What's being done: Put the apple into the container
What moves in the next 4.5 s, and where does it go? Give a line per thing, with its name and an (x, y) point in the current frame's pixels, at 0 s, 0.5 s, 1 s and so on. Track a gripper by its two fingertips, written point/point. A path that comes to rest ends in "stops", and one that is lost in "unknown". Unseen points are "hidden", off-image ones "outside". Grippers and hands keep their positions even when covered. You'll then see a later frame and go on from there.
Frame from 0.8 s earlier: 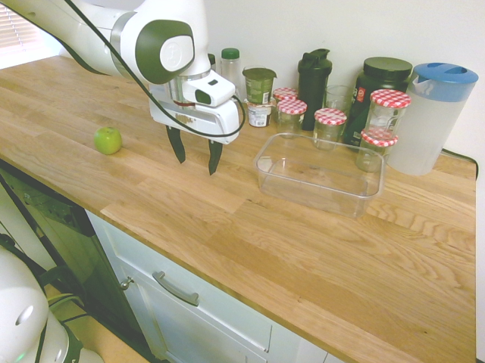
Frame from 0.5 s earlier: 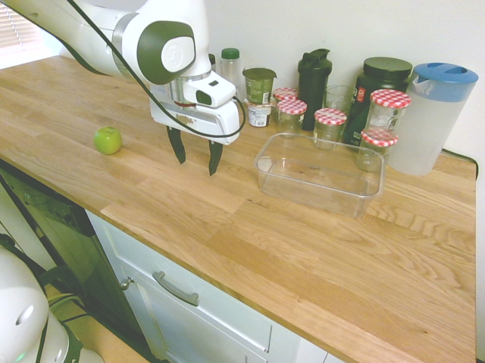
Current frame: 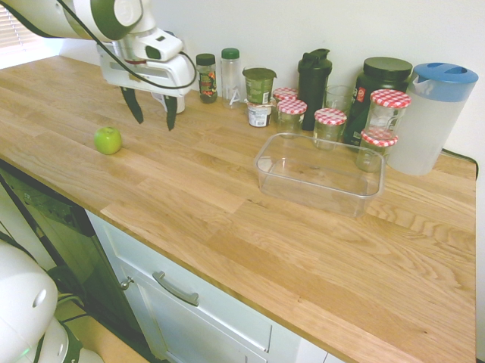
green apple: (108, 141) (108, 141) (108, 141) (108, 140) (109, 137) (110, 129) (160, 95) (251, 92) (306, 130) (321, 157)
gripper: (170, 127)/(142, 120) (127, 125)/(97, 121) (120, 132)/(91, 132) (119, 144)/(90, 144) (123, 148)/(94, 148) (120, 148)/(98, 148) (153, 96)/(132, 93) (268, 105)/(244, 97) (322, 156)/(299, 143) (324, 185)/(302, 172)

